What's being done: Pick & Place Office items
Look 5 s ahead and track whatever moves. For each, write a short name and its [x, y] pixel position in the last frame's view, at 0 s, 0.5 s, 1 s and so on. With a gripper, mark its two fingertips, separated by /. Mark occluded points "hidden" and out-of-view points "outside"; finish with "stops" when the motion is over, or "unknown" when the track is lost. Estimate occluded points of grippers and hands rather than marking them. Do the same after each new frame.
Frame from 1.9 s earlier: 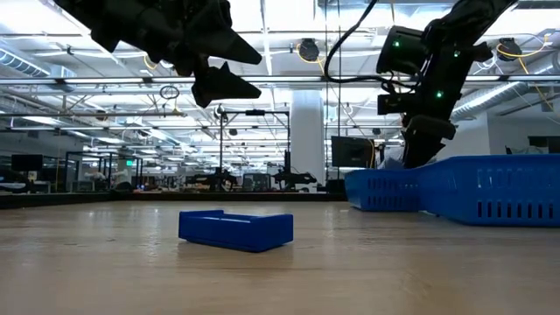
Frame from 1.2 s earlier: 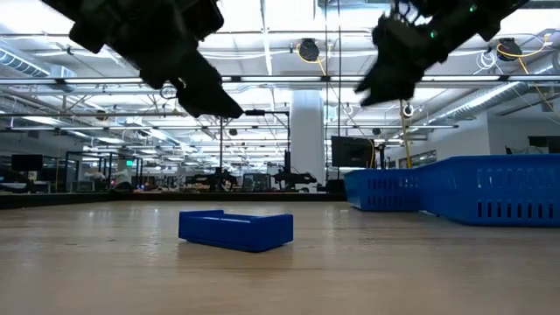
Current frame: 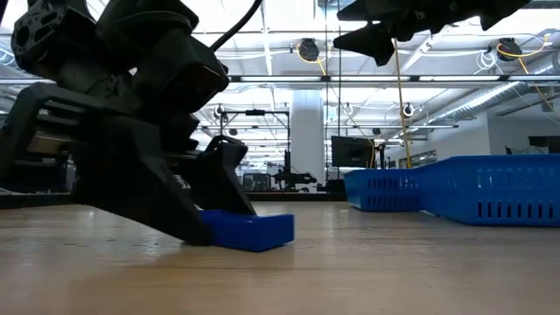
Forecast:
small blue rectangular box: [237, 230] [273, 151] [274, 56] [272, 62] [270, 67] [270, 67] [282, 57] [367, 52] [479, 119] [508, 162] hidden
robot's left gripper: [248, 236]/[201, 248] [277, 130]/[268, 138] [269, 52]/[268, 62] [265, 62]/[265, 72] [265, 66]/[265, 77] [266, 61]/[266, 72] [260, 28]/[263, 26] [202, 33]/[190, 15] [176, 84]/[169, 64] [177, 85]/[169, 65] [175, 82]/[166, 61]
robot's right gripper: [343, 20]/[339, 43] [338, 30]/[338, 58] [292, 59]/[297, 88] [288, 58]/[294, 86] [288, 49]/[292, 79] [289, 57]/[293, 80] [297, 54]/[298, 61] [371, 43]/[370, 50] [476, 95]/[474, 101] [491, 120]/[488, 128] [484, 114]/[484, 118]

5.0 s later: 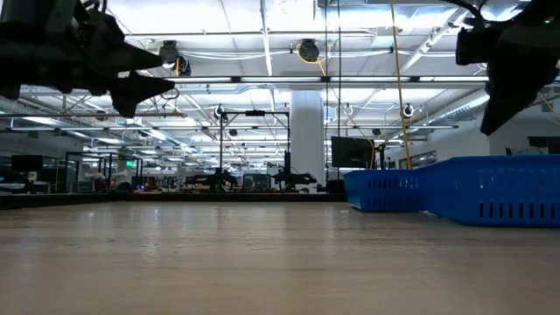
robot's left gripper: [175, 82]/[166, 61] [169, 103]/[159, 84] [167, 115]/[157, 99] stops
robot's right gripper: [484, 114]/[484, 118] [413, 94]/[412, 99] [429, 97]/[428, 102] stops

